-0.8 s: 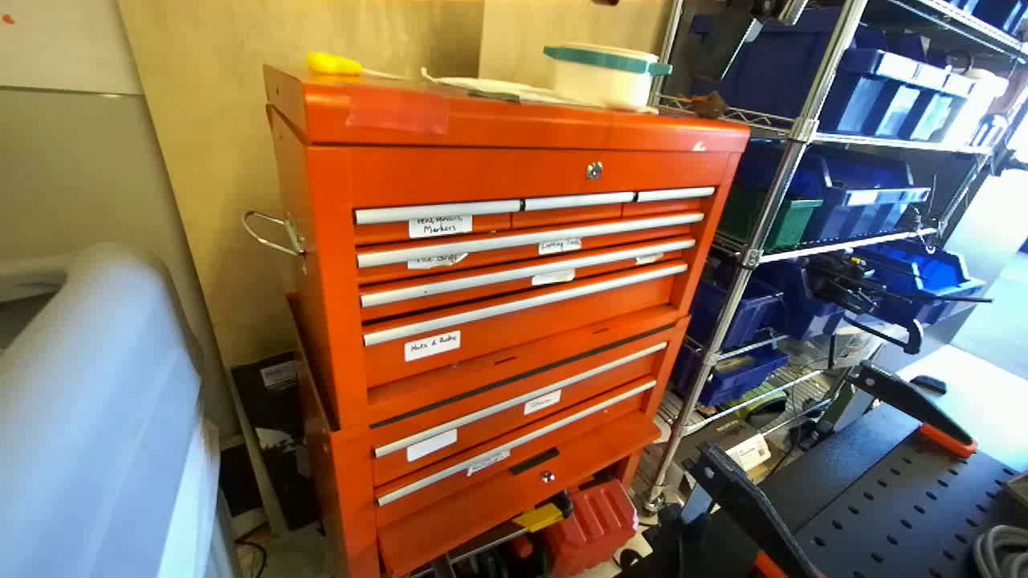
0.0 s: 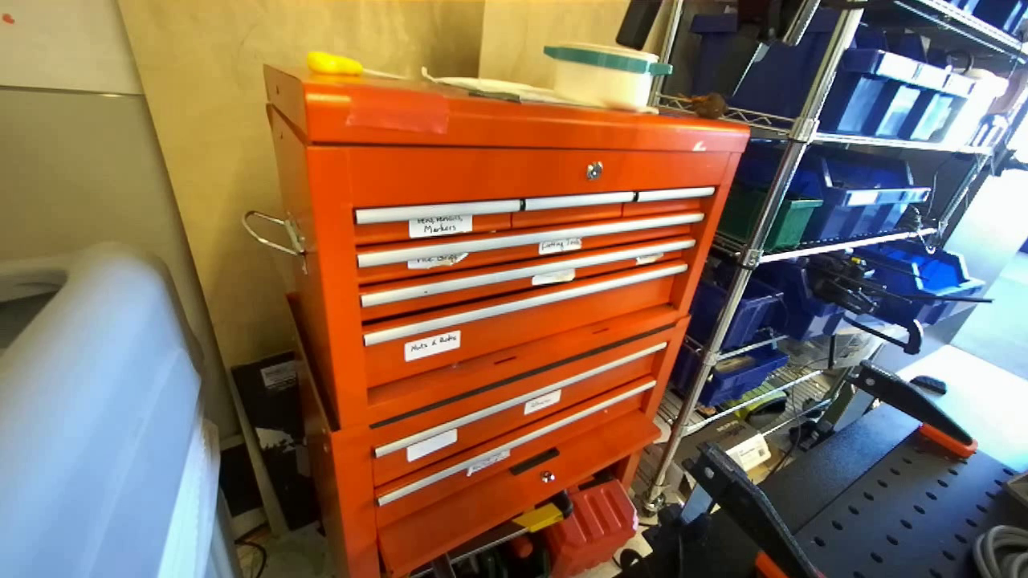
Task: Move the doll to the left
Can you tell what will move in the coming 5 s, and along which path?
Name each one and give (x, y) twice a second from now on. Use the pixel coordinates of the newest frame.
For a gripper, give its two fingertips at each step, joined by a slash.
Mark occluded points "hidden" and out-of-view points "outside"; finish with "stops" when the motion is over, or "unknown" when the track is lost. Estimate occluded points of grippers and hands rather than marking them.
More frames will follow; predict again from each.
small dark brown plush doll: (700, 106) (700, 106) (700, 106) (700, 106) (700, 106) (700, 106) (689, 92) (618, 18) hidden (395, 63) (426, 65)
white container with teal-rimmed lid: (606, 77) (606, 77) (606, 77) (606, 77) (606, 77) (606, 77) (606, 77) (587, 74) stops
black robot gripper: (626, 51)/(723, 95) (662, 54)/(749, 87) (697, 57)/(775, 80) (694, 70)/(766, 89) (684, 85)/(752, 100) (671, 97)/(731, 112) (669, 91)/(709, 97) outside outside (392, 43)/(421, 50) (420, 47)/(450, 55)

